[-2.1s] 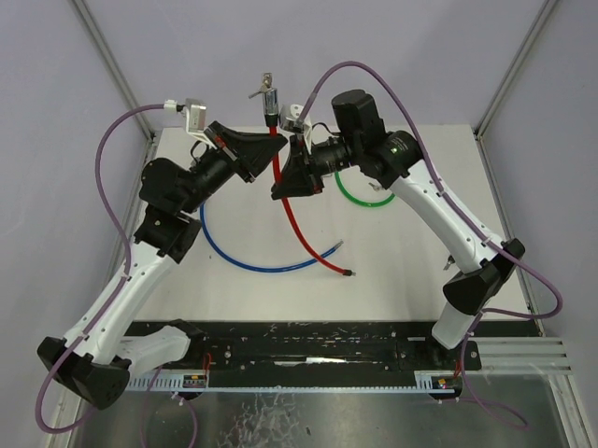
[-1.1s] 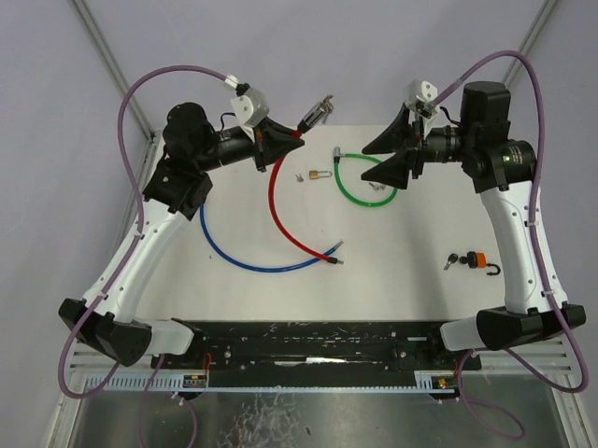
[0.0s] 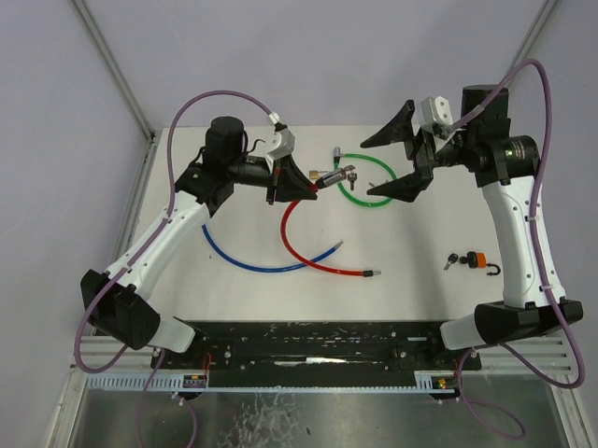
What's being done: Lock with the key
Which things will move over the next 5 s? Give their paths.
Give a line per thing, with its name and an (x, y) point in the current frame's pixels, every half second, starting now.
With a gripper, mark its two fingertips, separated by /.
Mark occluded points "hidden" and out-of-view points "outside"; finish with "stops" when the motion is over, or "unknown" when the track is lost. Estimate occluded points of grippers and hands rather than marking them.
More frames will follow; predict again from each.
red cable lock: (316, 227) (318, 227) (320, 227) (320, 227) (320, 229) (322, 231) (323, 233) (320, 226) (315, 208) (309, 185) (307, 167)
silver keys on ring: (351, 175) (354, 174) (356, 174) (357, 174) hidden hidden hidden (337, 155) (345, 145) (347, 119) (346, 91)
robot's left gripper: (318, 192)/(318, 194) (321, 193)/(321, 195) (323, 194)/(323, 196) (324, 194)/(324, 197) (318, 184)/(322, 202) (294, 184)/(316, 213) (304, 191)/(314, 199) (311, 186)/(312, 188) (305, 159)/(307, 161) (310, 130)/(312, 133) (312, 103)/(314, 106)
robot's right gripper: (367, 190)/(360, 147) (340, 199)/(333, 163) (339, 194)/(334, 169) (337, 188)/(335, 175) (336, 185)/(335, 174) (328, 186)/(330, 179) (325, 179)/(327, 173) (328, 177)/(331, 172) (369, 169)/(376, 143) (372, 200)/(377, 168) (369, 223)/(367, 182)

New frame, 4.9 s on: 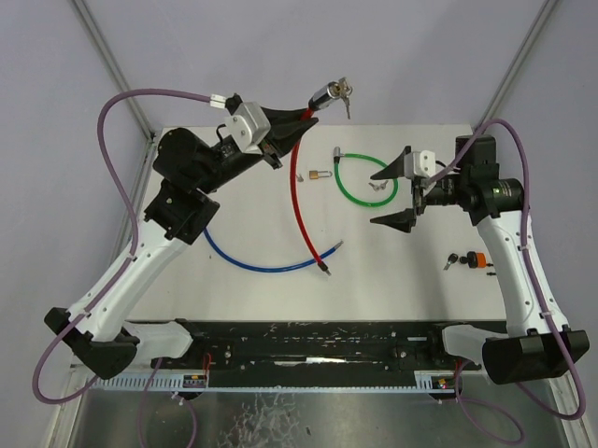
red cable lock: (307, 167) (306, 166) (306, 166) (311, 172) (315, 178) (318, 187) (319, 198) (319, 209) (320, 220) (321, 230) (323, 230)
silver keys on ring: (346, 93) (345, 81) (345, 73) (346, 79) (348, 86) (345, 100) (338, 120) (331, 140) (324, 161) (319, 178) (321, 179)
robot's left gripper: (312, 109)/(314, 112) (307, 88)/(309, 91) (319, 110)/(319, 112) (322, 116)/(322, 118) (322, 120)/(322, 122) (314, 135)/(314, 138) (295, 169)/(296, 170) (294, 199)/(296, 201) (303, 210)/(304, 212) (304, 212)/(306, 213) (307, 217)/(308, 219)
robot's right gripper: (370, 219)/(370, 179) (343, 240)/(329, 204) (327, 262)/(303, 242) (316, 267)/(293, 259) (310, 262)/(293, 259) (302, 272)/(299, 271) (321, 251)/(319, 246) (341, 230)/(340, 227) (330, 248)/(329, 245) stops

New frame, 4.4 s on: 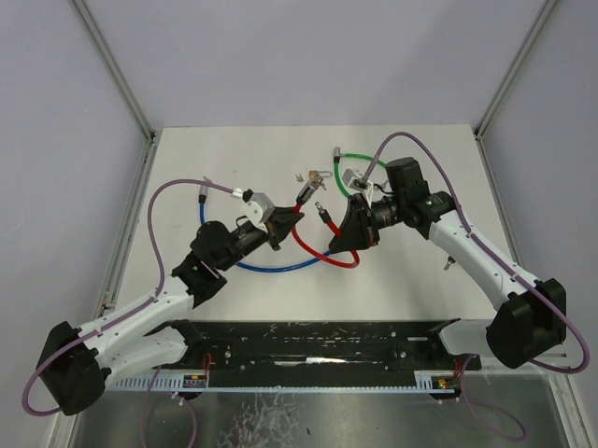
red cable lock: (320, 230) (322, 230) (324, 231) (326, 231) (328, 232) (330, 233) (332, 233) (334, 234) (336, 234) stops
silver keys on ring: (319, 178) (320, 179) (322, 180) (324, 180) (326, 181) (327, 182) (329, 182) (331, 183) (333, 184) stops
robot's left gripper: (304, 211)/(305, 213) (307, 217)/(309, 219) (306, 216)/(307, 218) (306, 219)/(308, 221) (307, 220)/(309, 222) (313, 224)/(314, 226) (317, 232)/(318, 234) (307, 217)/(308, 219) (317, 217)/(318, 219) (321, 227)/(321, 228) (324, 230)/(325, 232)
robot's right gripper: (330, 249)/(329, 246) (329, 247)/(329, 244) (329, 246)/(329, 244) (331, 247)/(330, 245) (337, 244)/(336, 241) (342, 243)/(342, 240) (345, 237)/(345, 234) (348, 230)/(349, 226) (352, 234)/(352, 231) stops

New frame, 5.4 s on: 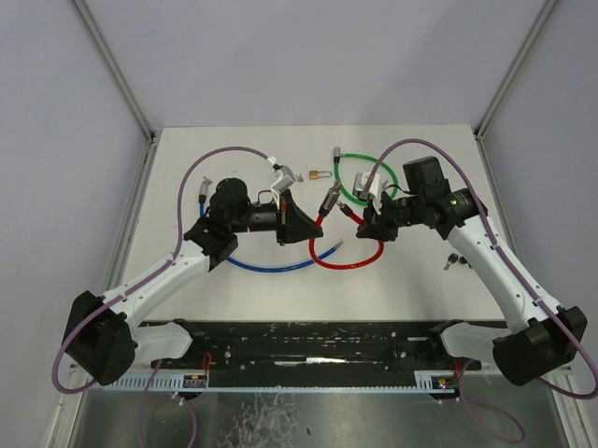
robot's left gripper: (324, 231)/(325, 232) (325, 236)/(325, 237) (327, 239)/(327, 240) (326, 240)/(326, 241) (326, 242)/(326, 243) (326, 244)/(327, 245) (326, 245)/(327, 246) (325, 244)/(325, 245) (321, 238)/(322, 239) stops
robot's right gripper: (357, 233)/(358, 230) (356, 234)/(357, 230) (358, 240)/(358, 236) (362, 239)/(363, 235) (363, 238)/(363, 234) (362, 238)/(363, 234) (360, 240)/(360, 237) (362, 242)/(362, 238) (364, 244)/(364, 240) (361, 240)/(362, 236) (361, 240)/(362, 236)

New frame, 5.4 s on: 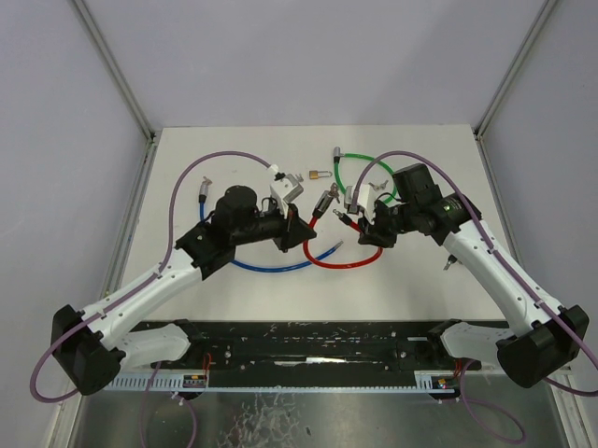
red cable lock: (339, 236) (338, 237) (336, 238) (335, 239) (334, 239) (332, 240) (331, 241) (330, 241) (327, 234) (324, 228) (323, 227)
robot's left gripper: (316, 232)/(318, 234) (319, 235)/(321, 237) (317, 236)/(318, 237) (318, 237)/(319, 239) (314, 238)/(316, 239) (311, 236)/(313, 237) (305, 234)/(307, 236) (304, 227)/(305, 228) (302, 205)/(304, 207) (305, 200)/(307, 201) (306, 199)/(308, 200)
robot's right gripper: (359, 240)/(360, 237) (358, 240)/(358, 237) (357, 241)/(357, 238) (356, 243)/(356, 239) (355, 244)/(356, 240) (353, 247)/(353, 244) (349, 247)/(349, 244) (340, 250)/(340, 247) (331, 250)/(330, 247) (326, 249)/(325, 247) (325, 249)/(324, 247)

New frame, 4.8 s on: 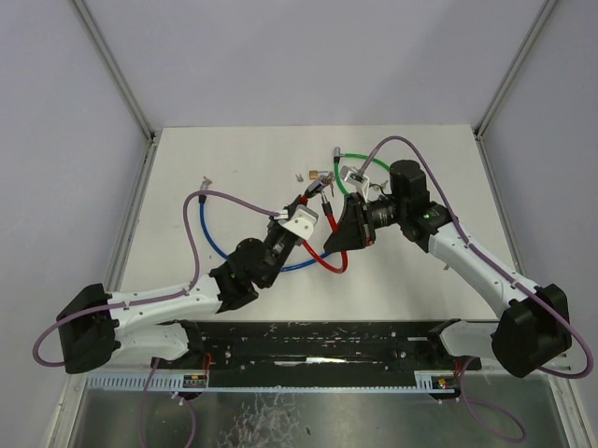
red cable lock: (323, 227) (323, 228) (321, 228) (321, 227) (321, 226) (322, 229) (326, 235) (327, 236) (329, 238) (332, 239) (335, 240)
silver keys on ring: (330, 181) (332, 181) (332, 181) (330, 180) (328, 180) (329, 181) (332, 185) (333, 189) (335, 193) (338, 196) (340, 198)
robot's left gripper: (305, 198)/(307, 200) (306, 199)/(309, 200) (305, 200)/(307, 201) (302, 200)/(304, 201) (304, 206)/(305, 208) (302, 204)/(303, 206) (311, 215)/(313, 216) (313, 220)/(314, 222) (313, 224)/(314, 225) stops
robot's right gripper: (325, 249)/(324, 247) (325, 249)/(324, 247) (323, 247)/(322, 245) (323, 247)/(322, 246) (329, 246)/(328, 245) (334, 245)/(333, 243) (334, 254)/(334, 251) (336, 253)/(336, 250) (337, 252)/(337, 249) (342, 250)/(342, 246) (347, 248)/(347, 244)

